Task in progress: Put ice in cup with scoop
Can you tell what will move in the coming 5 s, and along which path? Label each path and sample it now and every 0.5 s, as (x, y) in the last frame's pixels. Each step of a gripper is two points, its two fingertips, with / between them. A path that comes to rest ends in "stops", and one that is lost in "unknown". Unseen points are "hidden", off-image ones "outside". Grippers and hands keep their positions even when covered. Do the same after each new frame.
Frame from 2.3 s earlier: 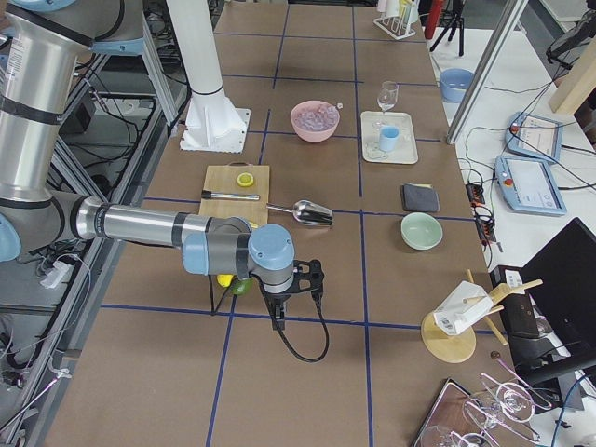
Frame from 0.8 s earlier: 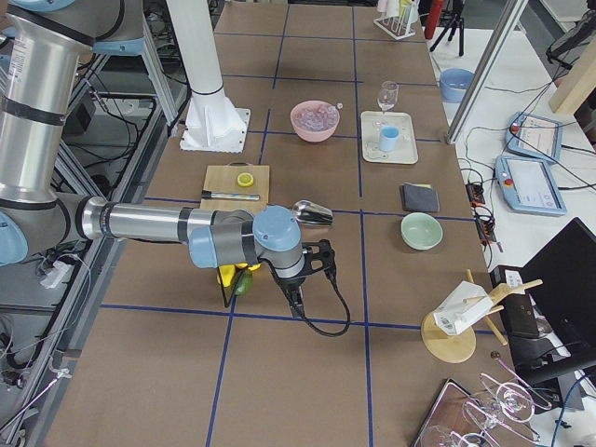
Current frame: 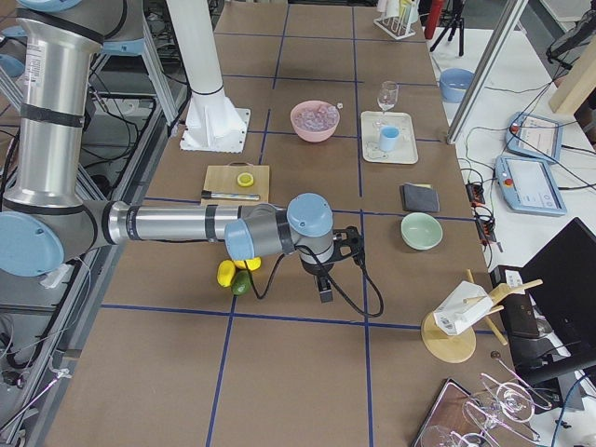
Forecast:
robot's left gripper: outside (371, 1)/(361, 8) (368, 28)/(354, 33) (353, 62)/(335, 63) (341, 84)/(322, 83) (337, 96)/(318, 96) (331, 105)/(311, 106) (323, 113)/(304, 114) stops
robot's right gripper: (318, 265)/(325, 295) (330, 243)/(337, 271) (330, 228)/(338, 254) (328, 207)/(335, 231) (327, 193)/(333, 216) (329, 191)/(333, 213) (329, 190)/(333, 213) (326, 184)/(328, 206) (310, 181)/(307, 201) (289, 191)/(285, 210) (280, 199)/(276, 216)

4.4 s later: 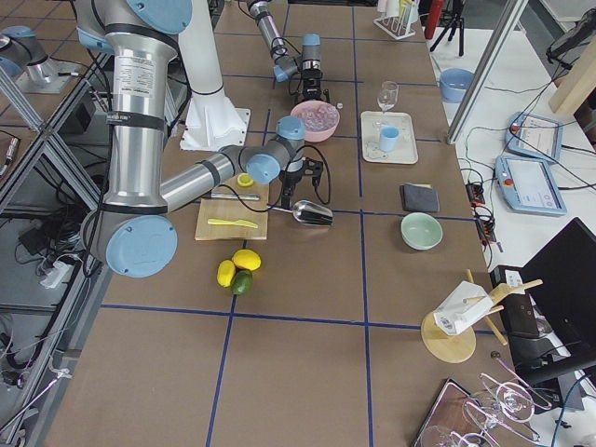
metal scoop: (307, 213) (307, 213) (308, 212) (308, 210) (309, 199) (311, 177) (311, 158) (307, 146) (304, 134) (302, 126) (302, 121)
robot's right gripper: (293, 189)/(288, 208) (281, 198)/(277, 215) (277, 204)/(274, 215) (276, 206)/(275, 211) (276, 199)/(276, 203) (282, 181)/(283, 185) (282, 168)/(285, 173) (282, 163)/(285, 167) (282, 146)/(285, 149) (278, 131)/(282, 133) (278, 123)/(282, 125)

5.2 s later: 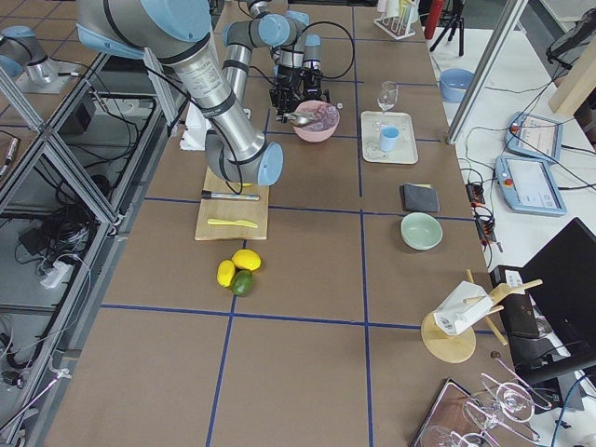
metal scoop: (302, 119) (300, 120) (298, 122) (296, 123) (300, 122) (304, 122) (307, 121) (310, 119) (313, 117) (317, 114) (322, 110)
robot's right gripper: (279, 122)/(283, 123) (280, 121)/(284, 123) (279, 122)/(283, 124) (278, 124)/(281, 126) (282, 126)/(286, 127) (286, 126)/(290, 127) (290, 127)/(293, 129) (292, 127)/(296, 128) (294, 127)/(298, 129) stops

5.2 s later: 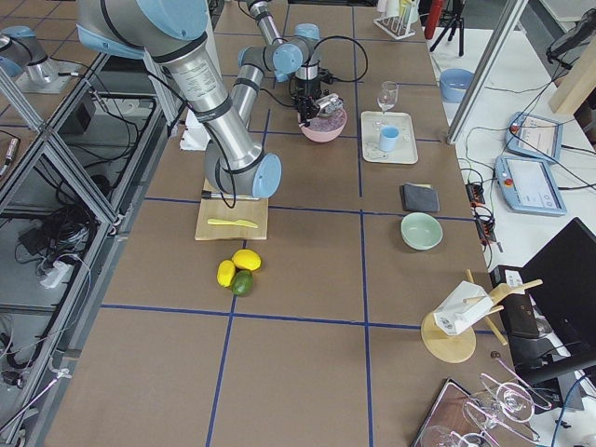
metal scoop: (324, 108) (343, 116) (362, 123) (371, 126) (370, 125) (370, 124) (370, 122) (370, 121) (370, 120) (370, 118) (376, 113)
robot's right gripper: (303, 125)/(306, 127) (322, 127)/(325, 129) (343, 135)/(346, 137) (351, 133)/(356, 135) (351, 132)/(355, 133) (348, 125)/(353, 126) (349, 123)/(353, 125) (349, 123)/(354, 125) (349, 123)/(354, 124) (349, 120)/(354, 122) (355, 110)/(359, 112)

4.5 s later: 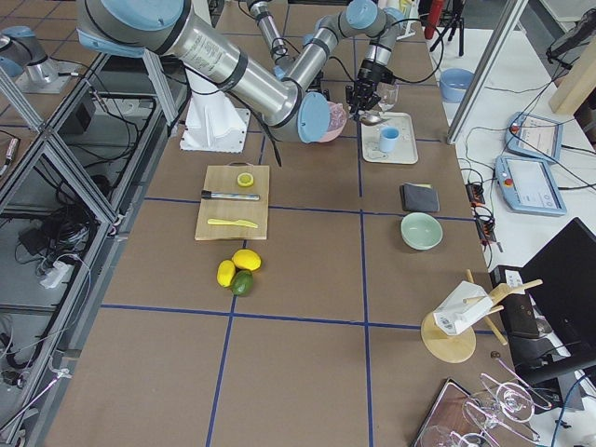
metal scoop: (370, 118) (376, 112) (382, 107) (367, 120) (350, 145) (332, 171) (317, 194) (311, 204) (307, 212) stops
robot's left gripper: (323, 115)/(303, 116) (325, 114)/(305, 114) (333, 109)/(314, 111) stops
robot's right gripper: (350, 119)/(354, 121) (355, 109)/(359, 112) (355, 108)/(359, 111) (333, 124)/(335, 127) (311, 147)/(312, 151) (298, 174)/(298, 178) (281, 194)/(280, 198) (275, 207)/(275, 211) (273, 210)/(273, 214) stops

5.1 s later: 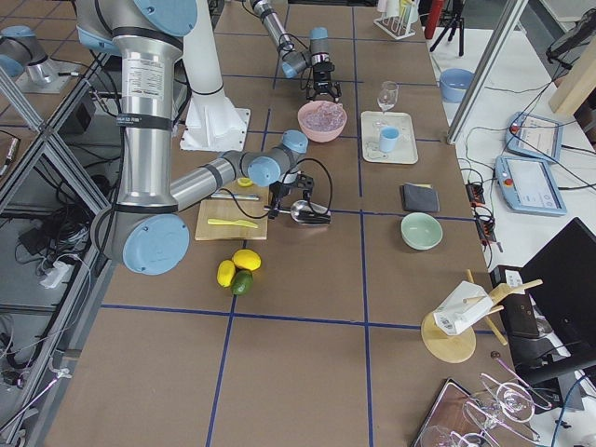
robot's left gripper: (334, 108)/(315, 110) (334, 108)/(315, 110) (336, 107)/(317, 109) (342, 101)/(323, 104) (351, 92)/(332, 95) (365, 69)/(349, 73) (376, 29)/(364, 35) outside/(368, 7) outside outside outside
robot's right gripper: (272, 209)/(271, 218) (280, 196)/(278, 213) (310, 185)/(310, 205) (328, 208)/(335, 230) (310, 259)/(320, 286) (293, 283)/(300, 314) stops

